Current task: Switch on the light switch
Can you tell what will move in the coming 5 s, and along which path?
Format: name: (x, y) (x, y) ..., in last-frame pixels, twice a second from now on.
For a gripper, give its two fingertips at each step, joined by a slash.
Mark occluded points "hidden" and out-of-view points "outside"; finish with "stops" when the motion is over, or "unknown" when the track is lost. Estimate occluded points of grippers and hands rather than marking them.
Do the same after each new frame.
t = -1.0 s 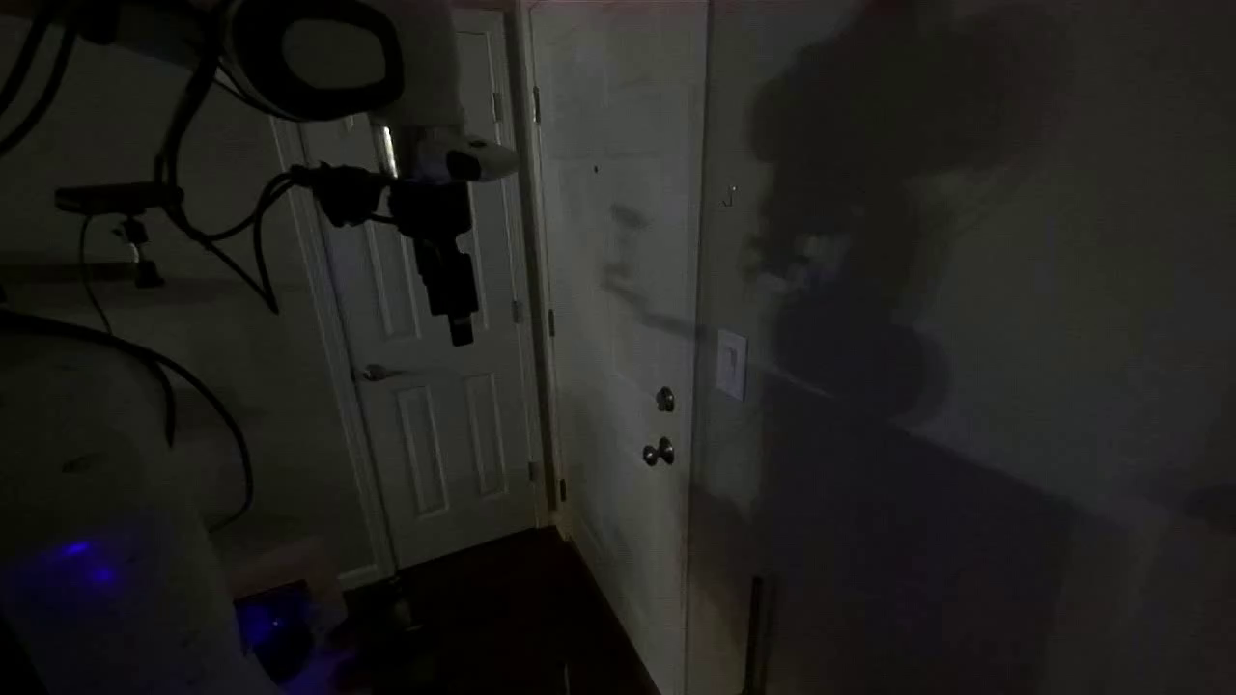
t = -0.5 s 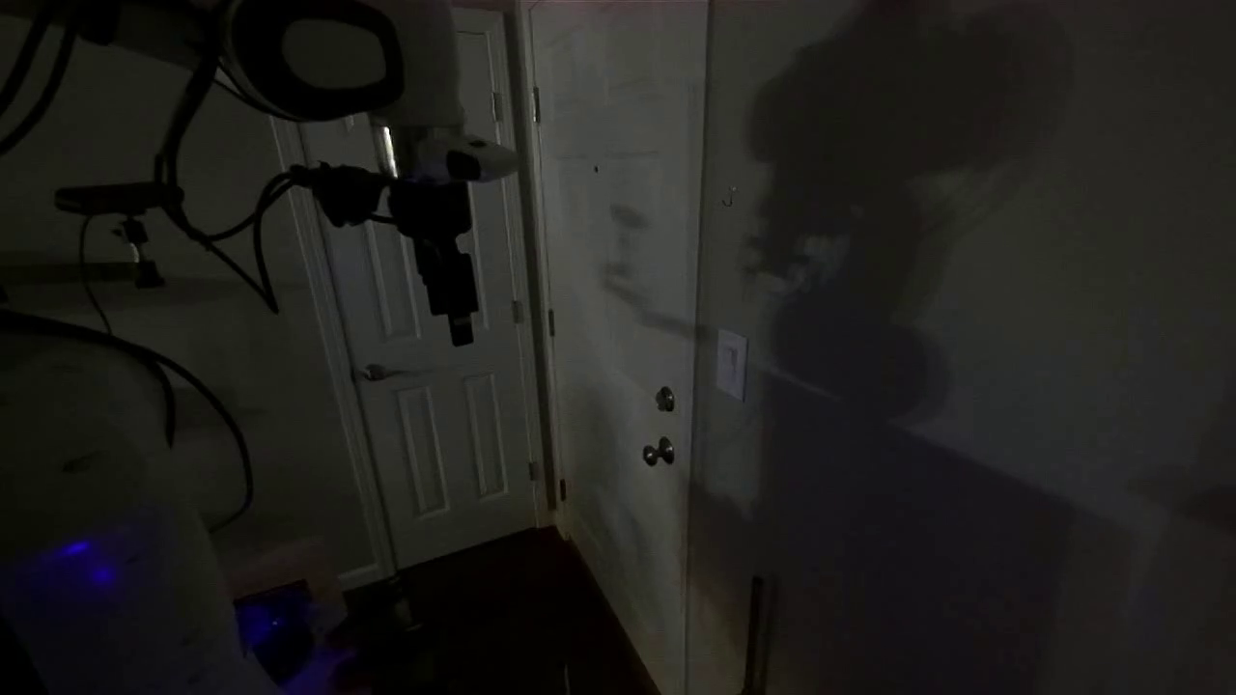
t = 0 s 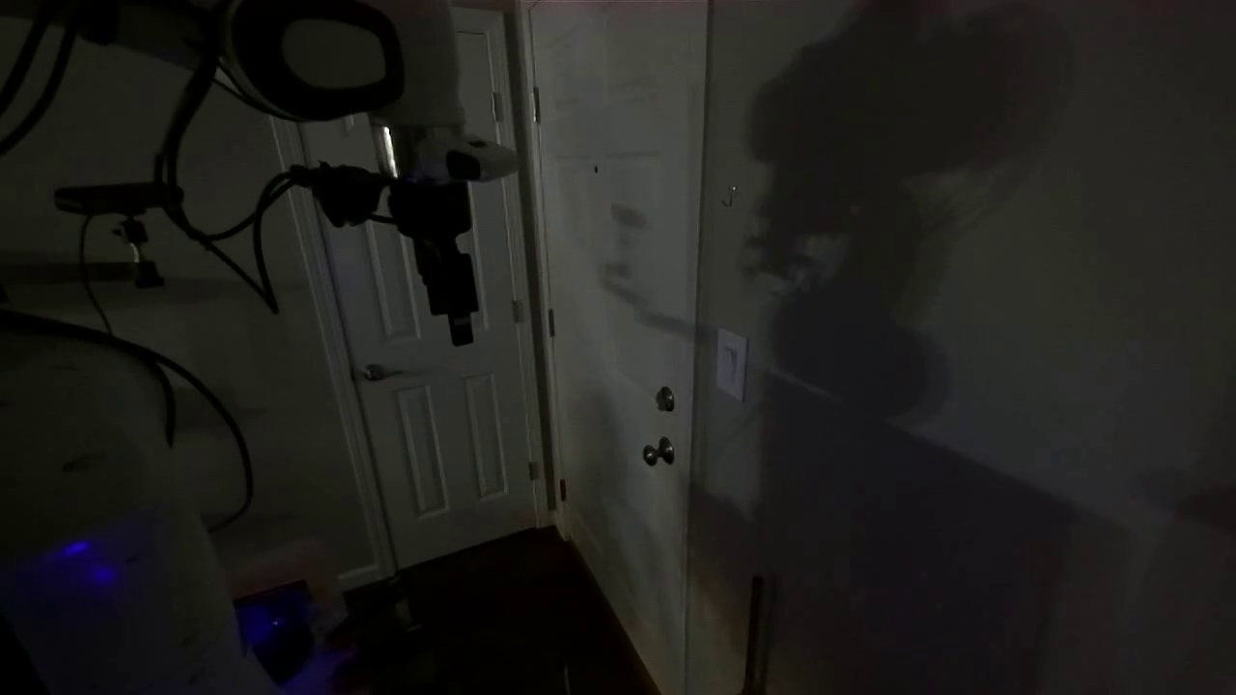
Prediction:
gripper: (463, 344)/(443, 316) (463, 344)/(443, 316) (474, 344)/(454, 317) (526, 347)/(503, 321) (558, 347)/(534, 322) (584, 352)/(558, 328) (602, 365)/(576, 341) (610, 367)/(584, 343) (625, 370)/(597, 349) (638, 370)/(609, 350) (638, 370)/(609, 350)

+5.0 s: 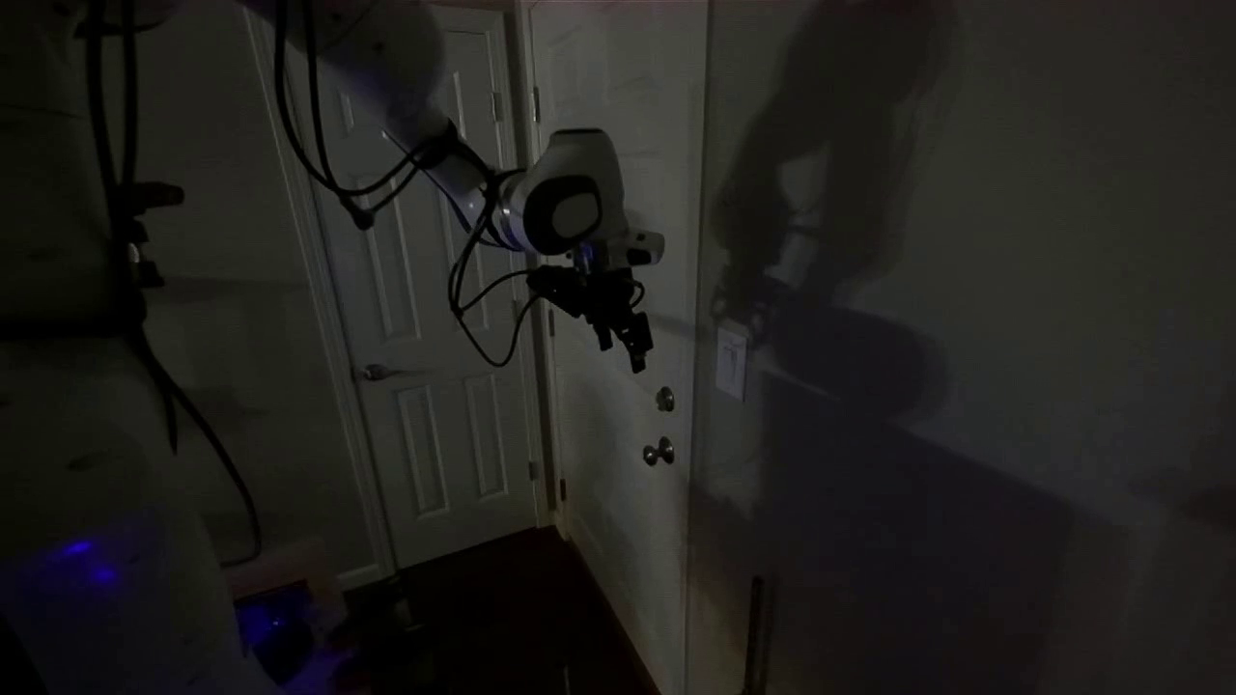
gripper: (638, 370)/(609, 350) (638, 370)/(609, 350) (638, 370)/(609, 350) (663, 381)/(634, 361) (684, 378)/(657, 360) (683, 376)/(667, 365) (696, 375)/(694, 373) (714, 367)/(714, 367) (724, 362)/(724, 362) stops

